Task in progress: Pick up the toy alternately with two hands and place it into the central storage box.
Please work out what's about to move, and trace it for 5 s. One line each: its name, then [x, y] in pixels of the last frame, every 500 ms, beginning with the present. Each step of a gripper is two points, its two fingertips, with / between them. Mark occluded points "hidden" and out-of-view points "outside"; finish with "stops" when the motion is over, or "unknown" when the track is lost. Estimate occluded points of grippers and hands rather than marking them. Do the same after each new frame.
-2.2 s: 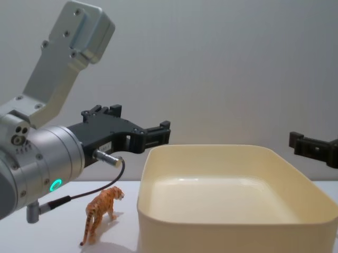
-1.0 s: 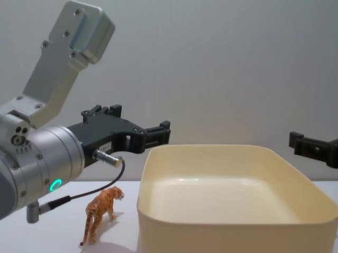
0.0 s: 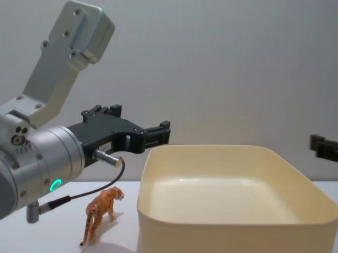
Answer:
tan toy animal: hidden hidden hidden hidden hidden hidden hidden hidden hidden [251, 180] [210, 195]
right gripper: [313, 142]/[337, 135] outside outside outside outside outside outside outside outside [247, 139]/[270, 131] [257, 134]/[290, 124]

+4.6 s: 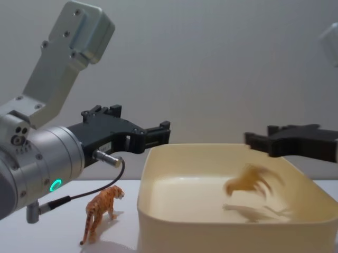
tan toy animal: [251, 180] [200, 199] [180, 207] stops
right gripper: [247, 139]/[270, 131] [260, 132]/[295, 122] outside outside outside outside outside outside outside outside outside

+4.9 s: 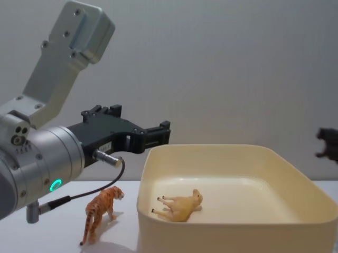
black toy bear: [334, 144] [301, 167] [269, 189] [243, 207] stops
left gripper: [117, 111]/[166, 129] [117, 111]/[166, 129] [117, 111]/[166, 129] [117, 111]/[166, 129] [117, 111]/[166, 129] [91, 127]/[143, 142] [76, 157]/[127, 168] [76, 182]/[123, 191] [76, 200]/[121, 206] [81, 208]/[120, 212] [91, 208]/[113, 210]
right gripper: outside outside outside [233, 128]/[270, 122] [271, 119]/[310, 114] [287, 114]/[327, 110] [291, 113]/[331, 109] stops

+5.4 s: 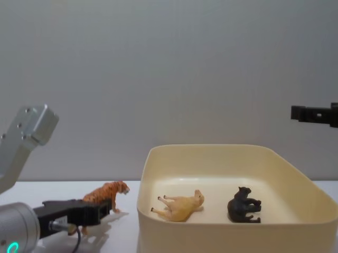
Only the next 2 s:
orange toy tiger: [101, 202] [104, 163] [129, 132] [169, 174] [209, 215]
left gripper: [97, 203]/[108, 204] [100, 165]/[112, 167] [127, 134]/[138, 137] [151, 116]/[172, 119] [174, 98]/[205, 102]

